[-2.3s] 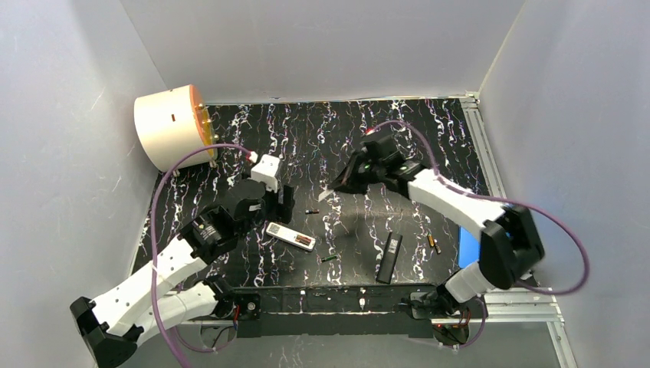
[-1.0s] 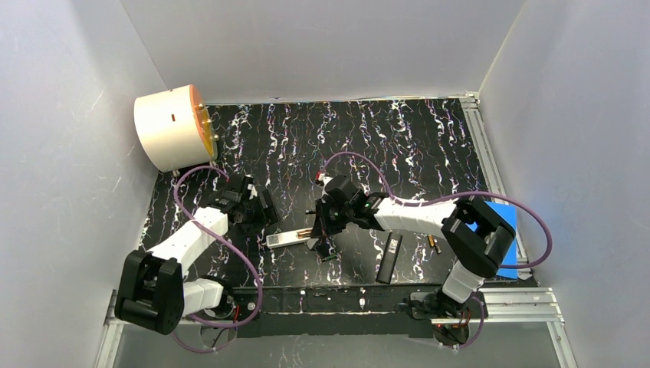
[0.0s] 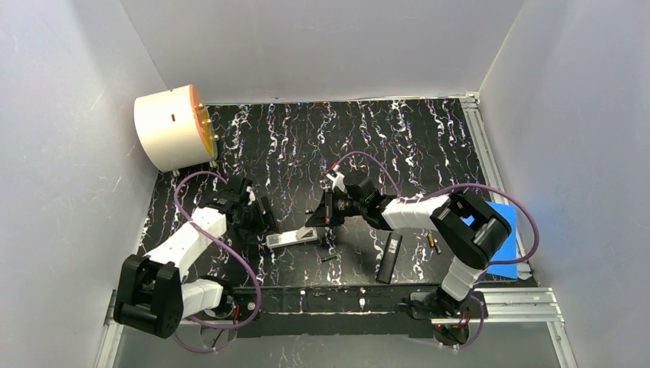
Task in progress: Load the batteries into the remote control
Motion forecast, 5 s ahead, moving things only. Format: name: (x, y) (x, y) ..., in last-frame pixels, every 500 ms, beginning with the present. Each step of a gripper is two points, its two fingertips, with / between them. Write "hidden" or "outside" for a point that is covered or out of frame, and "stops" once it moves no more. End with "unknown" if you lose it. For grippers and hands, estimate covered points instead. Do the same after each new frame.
robot's right gripper: (307, 223)/(307, 223) (307, 223)/(307, 223) (307, 224)/(307, 224) (311, 228)/(311, 228) (313, 231)/(317, 232) (312, 226)/(315, 227) (312, 226)/(322, 227) (308, 227)/(320, 227) stops

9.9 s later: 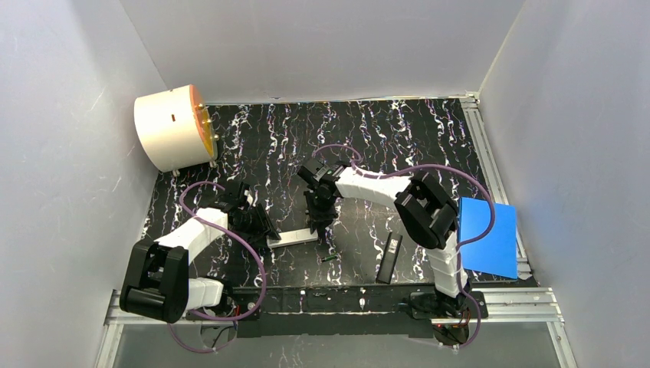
white remote control: (292, 238) (292, 238) (292, 238) (292, 238) (292, 238) (292, 238) (294, 238) (299, 237) (304, 237) stops
white battery cover: (308, 235) (308, 235) (308, 235) (308, 235) (308, 235) (308, 235) (308, 235) (312, 234) (318, 234) stops
robot's left gripper: (271, 247)/(280, 240) (270, 247)/(280, 240) (270, 246)/(280, 240) (270, 246)/(280, 240) (271, 247)/(280, 240) (271, 247)/(280, 240) (271, 247)/(280, 240) (276, 246)/(284, 240) (281, 246)/(296, 234) (255, 233)/(278, 220) (226, 235)/(251, 217)
robot's right gripper: (312, 234)/(314, 234) (310, 234)/(317, 234) (312, 234)/(318, 234) (312, 234)/(317, 234) (310, 236)/(317, 236) (306, 236)/(320, 236) (303, 233)/(320, 233) (306, 232)/(326, 230) (313, 234)/(333, 231) (310, 227)/(328, 212) (304, 244)/(307, 225)

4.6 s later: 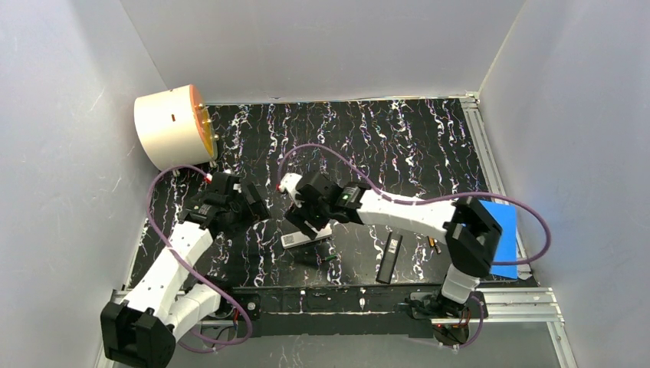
white remote control: (307, 237) (307, 237) (322, 198) (352, 176) (375, 181) (382, 182) (382, 182) (382, 182) (382, 182) hidden hidden
white battery cover: (321, 233) (321, 233) (335, 204) (360, 188) (379, 193) (385, 194) (385, 194) (385, 194) hidden hidden hidden
black remote control: (389, 257) (389, 257) (389, 257) (389, 257) (389, 257) (389, 257) (389, 257) (386, 255) (370, 240) (337, 210) (323, 199)
black battery cover: (385, 272) (385, 272) (385, 272) (385, 272) (385, 272) (385, 272) (385, 272) (383, 270) (371, 254) (340, 225) (329, 214)
robot's left gripper: (245, 229)/(269, 215) (225, 236)/(250, 217) (228, 232)/(251, 213) (234, 227)/(257, 209) (234, 225)/(258, 208) (228, 226)/(255, 209) (232, 228)/(256, 212) (245, 231)/(267, 216) (286, 224)/(304, 212) (314, 198)/(329, 188) (324, 193)/(327, 190)
robot's right gripper: (303, 232)/(315, 213) (303, 243)/(305, 226) (306, 219)/(309, 210) (374, 178)/(383, 176) (372, 181)/(393, 180) (394, 200)/(419, 203) (382, 250)/(409, 256) (383, 258)/(395, 261) (359, 234)/(371, 234) (326, 207)/(336, 203) (317, 202)/(327, 198)

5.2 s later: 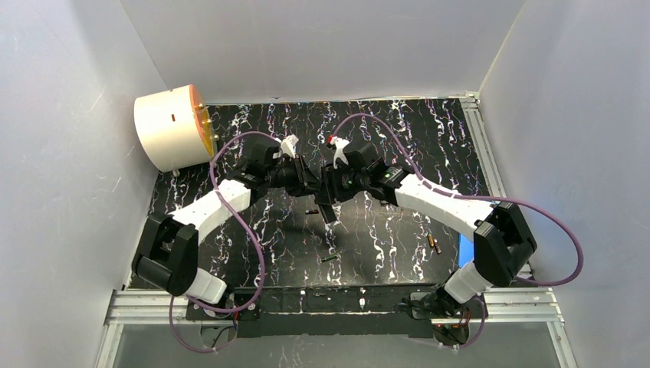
black remote control: (321, 197) (319, 164) (319, 153) (318, 146) (316, 140) (310, 139) (312, 143) (313, 145) (309, 153) (302, 169) (295, 190)
black battery cover: (327, 212) (330, 178) (331, 168) (332, 162) (331, 155) (327, 154) (328, 158) (330, 160) (334, 163) (342, 174) (360, 214)
robot's left gripper: (324, 190)/(326, 189) (324, 152)/(326, 150) (322, 140)/(324, 137) (320, 134)/(321, 131) (320, 132)/(321, 129) (312, 131)/(313, 128) (309, 131)/(310, 129) (309, 132)/(311, 130) (309, 135)/(310, 133) (302, 161)/(304, 160) (297, 178)/(299, 178)
robot's right gripper: (317, 199)/(326, 196) (324, 161)/(340, 167) (324, 140)/(326, 149) (322, 147)/(322, 149) (326, 147)/(325, 149) (315, 141)/(318, 155) (325, 152)/(328, 162) (327, 161)/(328, 165) (330, 159)/(331, 162) (351, 180)/(352, 182) (363, 216)/(366, 219)

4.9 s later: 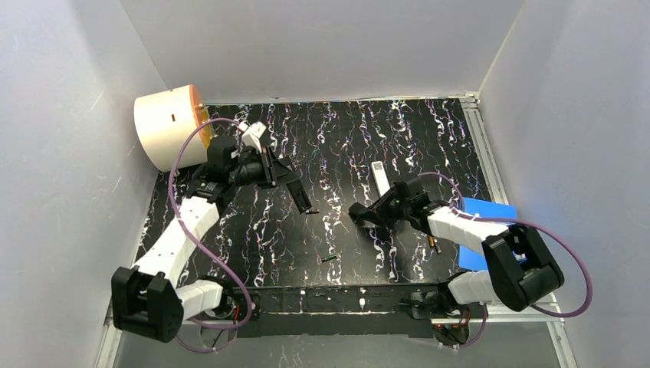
black remote control: (295, 189) (296, 192) (298, 186) (300, 177) (290, 175) (280, 174) (270, 174) (262, 178) (255, 181) (257, 182) (278, 177)
robot's left gripper: (296, 176)/(299, 176) (300, 182)/(301, 183) (303, 176)/(304, 177) (309, 160)/(309, 161) (308, 141)/(308, 141) (300, 147)/(302, 148) (255, 165)/(258, 165) (245, 172)/(248, 172) (248, 171)/(251, 170) (254, 170)/(257, 169) (290, 168)/(293, 168)
robot's right gripper: (362, 213)/(364, 215) (364, 208)/(379, 218) (327, 190)/(336, 181) (307, 188)/(307, 186) (302, 171)/(301, 171) (318, 173)/(327, 162) (325, 240)/(332, 223) (332, 264)/(333, 247) (325, 259)/(325, 250) (328, 248)/(328, 247) (333, 195)/(334, 195)

